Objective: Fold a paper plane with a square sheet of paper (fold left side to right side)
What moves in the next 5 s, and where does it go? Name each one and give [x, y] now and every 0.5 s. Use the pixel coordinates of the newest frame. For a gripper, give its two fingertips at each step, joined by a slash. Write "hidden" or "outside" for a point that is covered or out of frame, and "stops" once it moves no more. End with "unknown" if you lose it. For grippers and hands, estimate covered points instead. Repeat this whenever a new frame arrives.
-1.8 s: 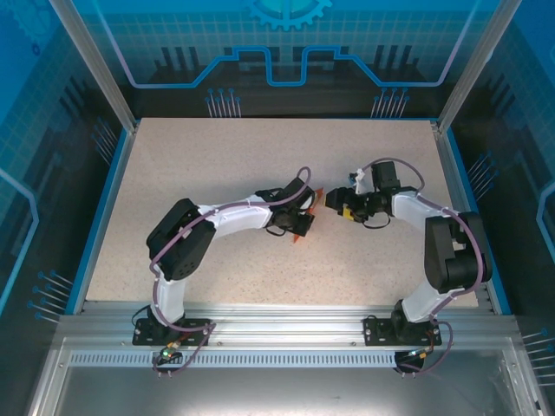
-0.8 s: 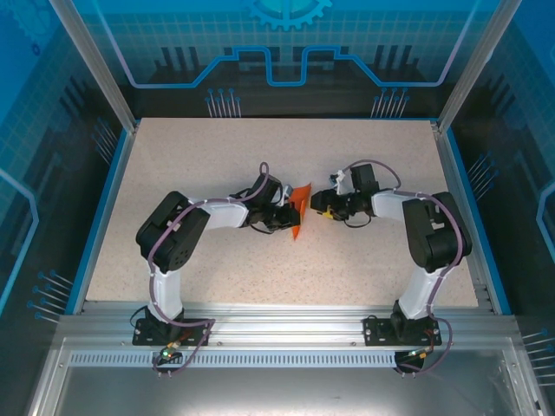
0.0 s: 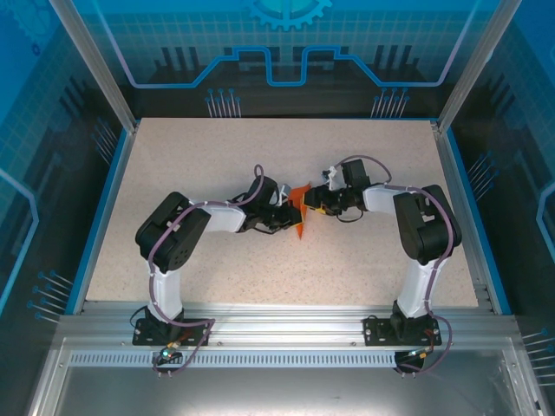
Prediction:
robot's left gripper: [302, 221]/[302, 220] [295, 221]/[296, 220] [294, 219]/[294, 219] [294, 219]/[294, 219] [294, 219]/[294, 219] [291, 220]/[291, 220] stops
robot's right gripper: [302, 203]/[311, 207] [303, 199]/[314, 205] [293, 184]/[309, 193] [284, 180]/[302, 190] [283, 183]/[302, 194] stops

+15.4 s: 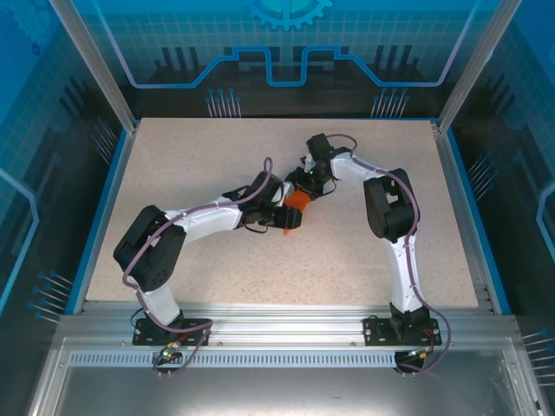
robot's right gripper: [286, 192]/[297, 198] [286, 192]/[297, 198] [286, 192]/[297, 198] [286, 192]/[297, 198] [286, 192]/[297, 198] [284, 192]/[296, 197] [291, 185]/[306, 194] [309, 201]/[313, 205] [292, 202]/[295, 204] [288, 200]/[292, 202] [294, 197]/[297, 199]

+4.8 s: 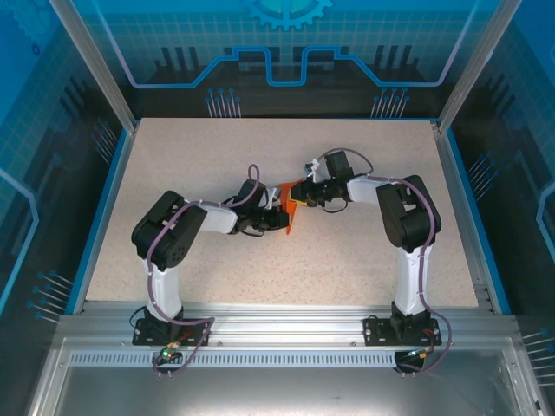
robot's left gripper: [288, 222]/[289, 222] [288, 222]/[288, 222] [288, 222]/[288, 222] [288, 222]/[288, 222] [288, 222]/[288, 222] [288, 222]/[289, 222] [278, 223]/[283, 222] [286, 217]/[290, 216] [290, 218]/[293, 218] [293, 222]/[297, 223] [297, 227]/[301, 228]

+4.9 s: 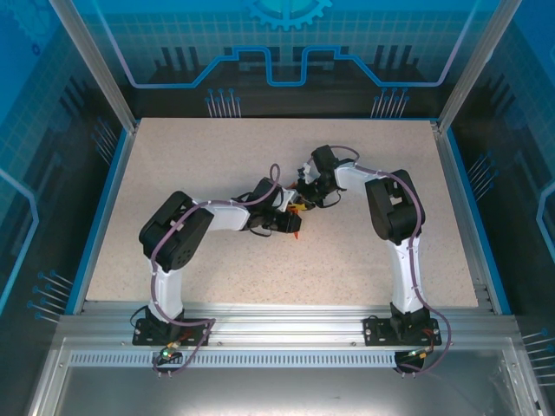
robot's left gripper: [297, 227]/[301, 228] [299, 238]/[303, 239] [297, 250]/[300, 251] [290, 226]/[294, 227] [299, 228]/[304, 229] [297, 232]/[300, 232] stops
robot's right gripper: [287, 206]/[292, 208] [288, 207]/[292, 209] [287, 207]/[292, 209] [288, 206]/[292, 208] [287, 206]/[292, 209] [292, 205]/[294, 206] [293, 213]/[294, 214] [290, 212]/[292, 212] [293, 205]/[295, 206] [293, 201]/[295, 202] [293, 194]/[295, 195]

